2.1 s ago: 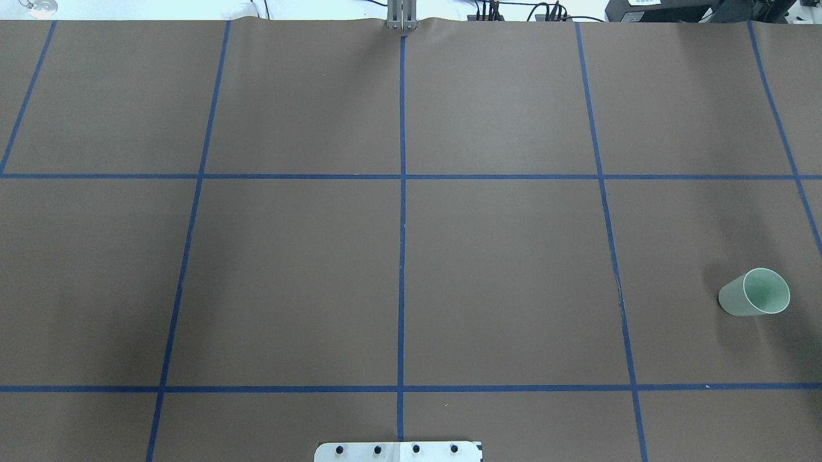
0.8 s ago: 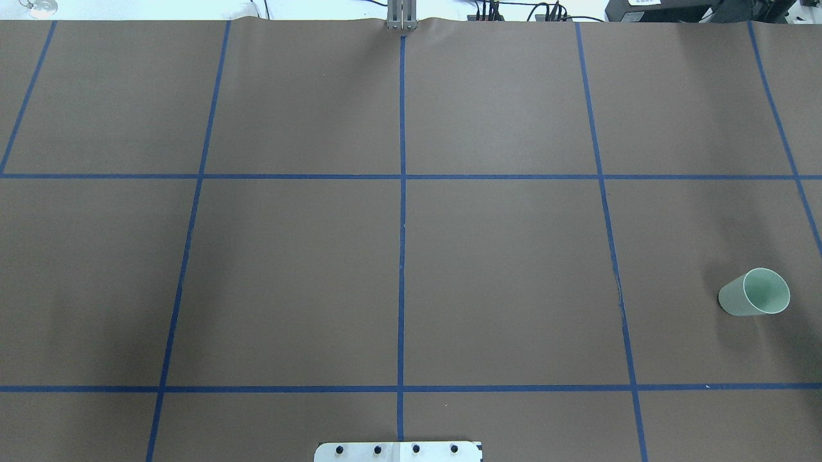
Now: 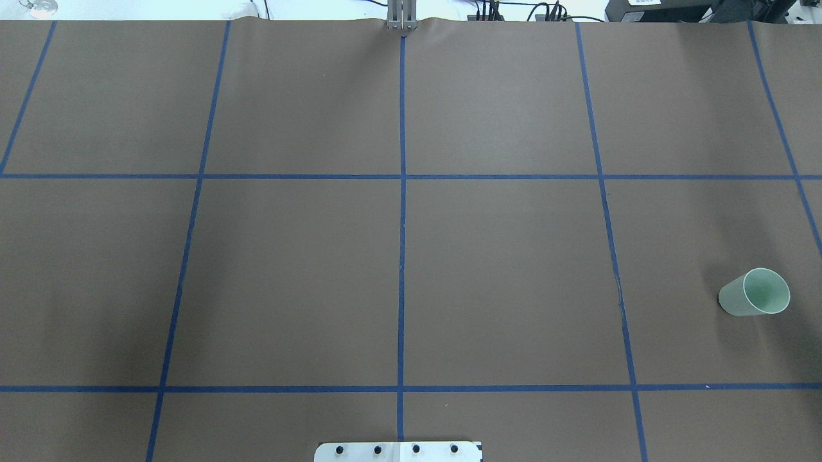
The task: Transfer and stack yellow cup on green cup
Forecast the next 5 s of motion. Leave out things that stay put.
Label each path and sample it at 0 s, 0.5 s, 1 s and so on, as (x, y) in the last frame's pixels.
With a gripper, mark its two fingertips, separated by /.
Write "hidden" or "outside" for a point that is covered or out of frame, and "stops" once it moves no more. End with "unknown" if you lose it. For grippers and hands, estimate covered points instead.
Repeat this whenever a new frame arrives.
robot's right gripper: outside outside outside outside outside outside outside outside (803, 191)/outside (787, 202)/outside (778, 208)/outside

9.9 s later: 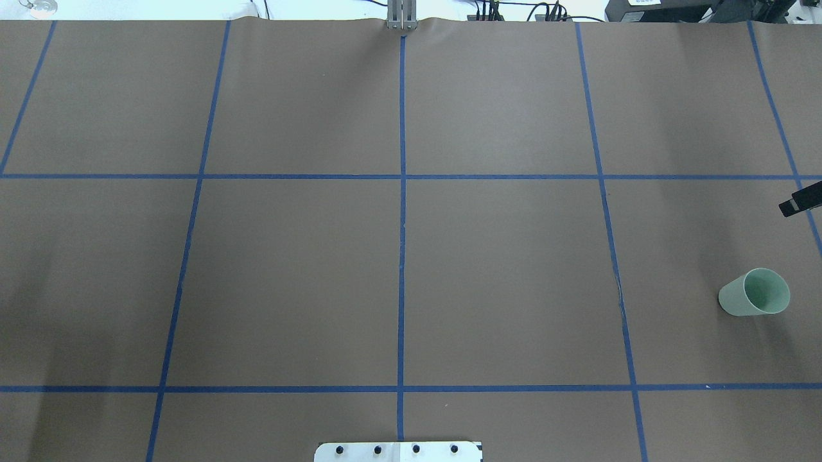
yellow cup: hidden hidden (93, 120) (246, 102) (325, 110) (356, 129) (387, 149) (411, 165) (425, 176) (428, 179) (432, 182)
robot's left gripper: outside outside (88, 130)/(123, 117) (252, 113)/(284, 105) (322, 118)/(354, 112) (363, 126)/(395, 133) (384, 150)/(416, 164) (400, 162)/(430, 180) (418, 172)/(446, 193) (421, 175)/(449, 197) (425, 178)/(452, 200)
robot's right gripper: (785, 211)/outside (785, 208)/outside (782, 207)/outside (768, 190)/(812, 179) (740, 161)/(783, 152) (654, 133)/(697, 129) (560, 127)/(606, 125) (491, 114)/(539, 112) (455, 114)/(503, 111) (438, 138)/(485, 130) (439, 161)/(482, 153)

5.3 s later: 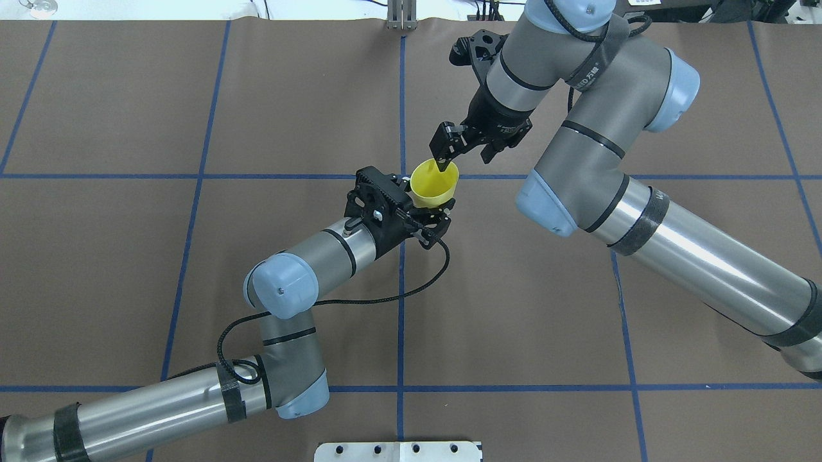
yellow cup: (434, 184) (437, 184) (441, 184) (443, 187) (445, 190) (474, 173) (505, 154) (553, 138) (681, 159) (746, 199) (768, 223)
robot's left gripper: (426, 178)/(453, 200) (430, 177)/(458, 199) (433, 179)/(460, 201) (435, 182)/(463, 204) (438, 183)/(466, 205) (432, 182)/(470, 214) (430, 183)/(468, 215) (423, 184)/(460, 215) (389, 156)/(427, 179) (309, 93)/(349, 109) (213, 49)/(257, 60)
robot's right gripper: (442, 167)/(483, 159) (448, 171)/(485, 164) (455, 176)/(479, 171) (457, 182)/(470, 179) (461, 186)/(467, 185) (463, 191)/(465, 191) (485, 172)/(487, 172) (576, 125)/(578, 125) (710, 157)/(713, 157) (783, 205)/(785, 206) (803, 233)/(805, 233)

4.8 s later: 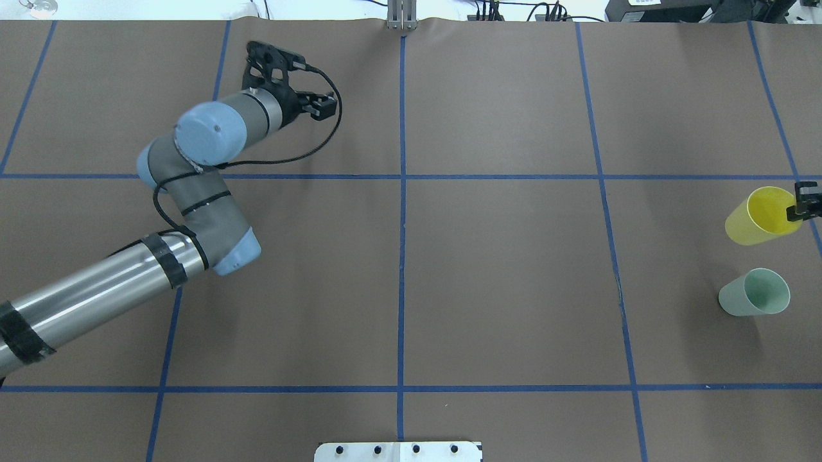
yellow cup: (763, 216) (775, 234) (783, 265) (782, 269) (783, 274) (772, 279) (760, 283) stops
robot's left gripper: (253, 63)/(295, 76) (173, 43)/(219, 52) (159, 54)/(205, 60) (158, 59)/(204, 66) (159, 60)/(205, 66) (159, 61)/(205, 67) (158, 60)/(204, 66) (110, 62)/(155, 67) outside/(44, 103) outside outside
robot's right gripper: (798, 224)/(800, 224) (810, 247)/(812, 247) (812, 264)/(815, 265) (811, 269)/(813, 270) (811, 273)/(813, 273) (812, 278)/(814, 278) (789, 268)/(815, 270) (780, 242)/outside (799, 193)/outside (816, 183)/outside (820, 177)/outside

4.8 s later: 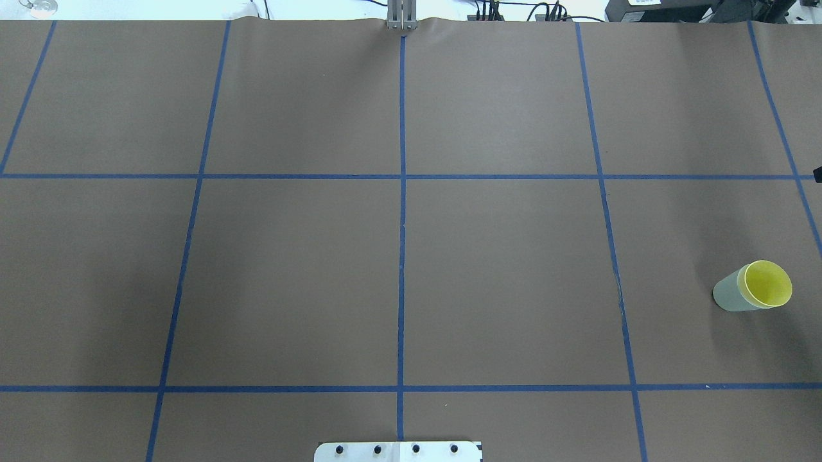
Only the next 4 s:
robot's right gripper: (819, 177)/outside (821, 178)/outside (821, 182)/outside outside outside stops

